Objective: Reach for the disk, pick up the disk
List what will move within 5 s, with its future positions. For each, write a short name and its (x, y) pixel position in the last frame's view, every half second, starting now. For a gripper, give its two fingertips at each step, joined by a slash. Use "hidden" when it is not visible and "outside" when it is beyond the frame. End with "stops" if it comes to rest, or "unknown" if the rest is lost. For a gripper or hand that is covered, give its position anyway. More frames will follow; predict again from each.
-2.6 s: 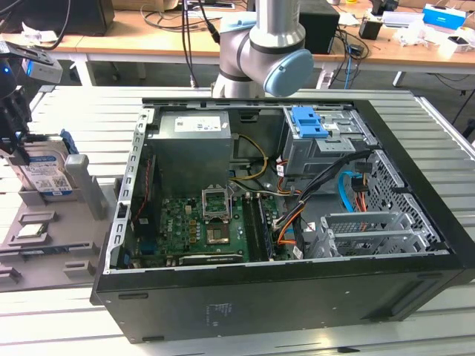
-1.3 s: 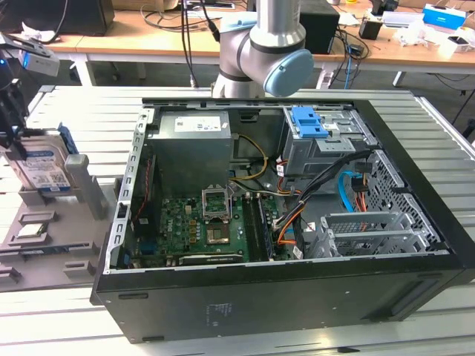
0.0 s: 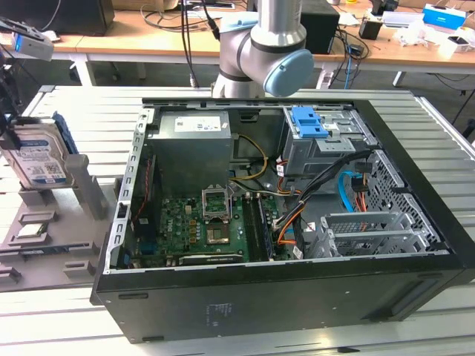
hard disk in blue caddy: (39, 154) (37, 150) (34, 145) (28, 132) (20, 113) (14, 100) (10, 91) (6, 84) (4, 77) (2, 69) (1, 61)
black two-finger gripper: (12, 149)/(16, 139) (9, 144)/(12, 134) (6, 139)/(9, 130) (3, 134)/(7, 125) outside outside outside outside outside outside outside

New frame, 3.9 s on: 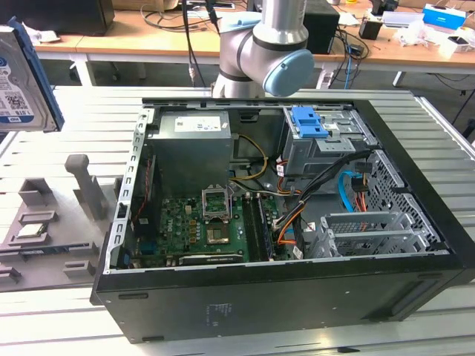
hard disk in blue caddy: (4, 79) (3, 71) (2, 63) (1, 55) (2, 51) (8, 51) (14, 51) (22, 51) (35, 52) (48, 52) (63, 53)
black two-finger gripper: outside outside outside outside outside outside outside outside (0, 36)/(6, 30) (10, 36)/(16, 30) (26, 37)/(32, 30)

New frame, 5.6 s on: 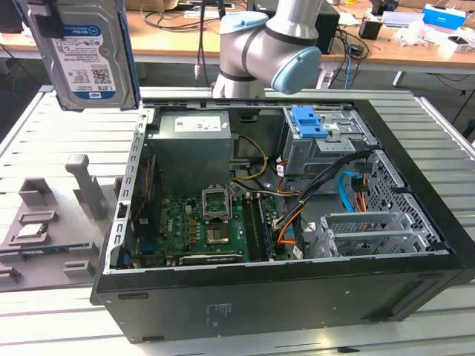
hard disk in blue caddy: (85, 54) (98, 54) (112, 55) (125, 55) (139, 56) (153, 56) (168, 56) (187, 56) (203, 56) (220, 57) (236, 57)
black two-finger gripper: (52, 37)/(58, 30) (67, 38)/(73, 31) (82, 38)/(87, 31) (98, 39)/(102, 31) (113, 39)/(117, 32) (129, 39)/(132, 32) (146, 39)/(148, 32) (165, 40)/(166, 32) (183, 40)/(184, 33) (201, 41)/(202, 33) (218, 41)/(218, 33)

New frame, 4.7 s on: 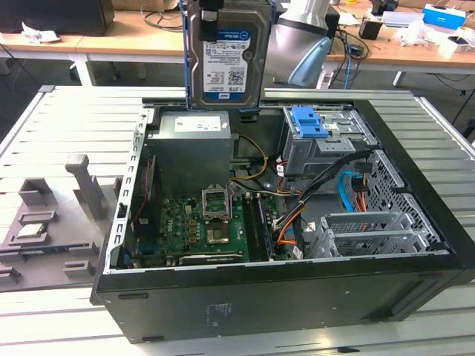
hard disk in blue caddy: (227, 57) (242, 57) (257, 57) (271, 58) (284, 58) (297, 58) (308, 58) (310, 59) (312, 60) (314, 63) (316, 66)
black two-finger gripper: (209, 41)/(209, 33) (225, 41)/(224, 33) (241, 41)/(240, 34) (257, 42)/(255, 34) (271, 42)/(269, 35) (285, 43)/(283, 35) (297, 43)/(294, 36) (299, 44)/(296, 37) (301, 46)/(298, 38) (303, 49)/(300, 41) (305, 52)/(302, 44)

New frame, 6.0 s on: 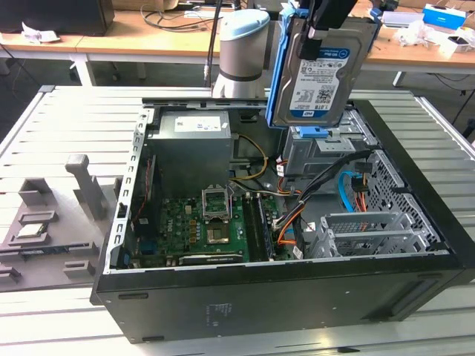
hard disk in blue caddy: (320, 72) (322, 77) (324, 80) (326, 84) (328, 88) (331, 92) (333, 96) (336, 102) (340, 108) (344, 114) (347, 120)
black two-finger gripper: (309, 59)/(305, 50) (311, 63)/(307, 55) (313, 67)/(309, 59) (315, 71)/(311, 62) (317, 75)/(313, 66) (319, 80)/(315, 70) (321, 84)/(317, 75) (324, 90)/(320, 80) (328, 98)/(324, 88) (331, 104)/(327, 93) (335, 111)/(330, 99)

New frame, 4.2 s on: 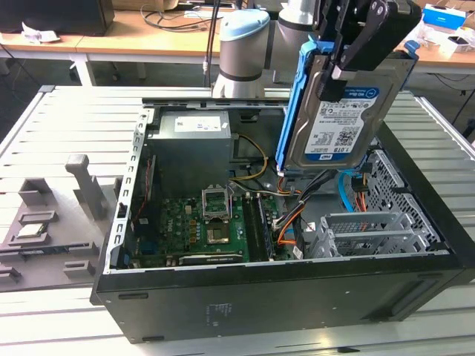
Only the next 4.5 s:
hard disk in blue caddy: (342, 111) (345, 116) (349, 122) (352, 128) (356, 134) (360, 140) (364, 144) (368, 147) (373, 151) (376, 153)
black two-finger gripper: (330, 101)/(325, 90) (332, 106)/(328, 95) (336, 113)/(332, 102) (339, 119)/(335, 107) (343, 125)/(338, 113) (347, 131)/(342, 119) (351, 136)/(346, 124) (357, 140)/(352, 128) (363, 144)/(357, 132) (367, 147)/(361, 134)

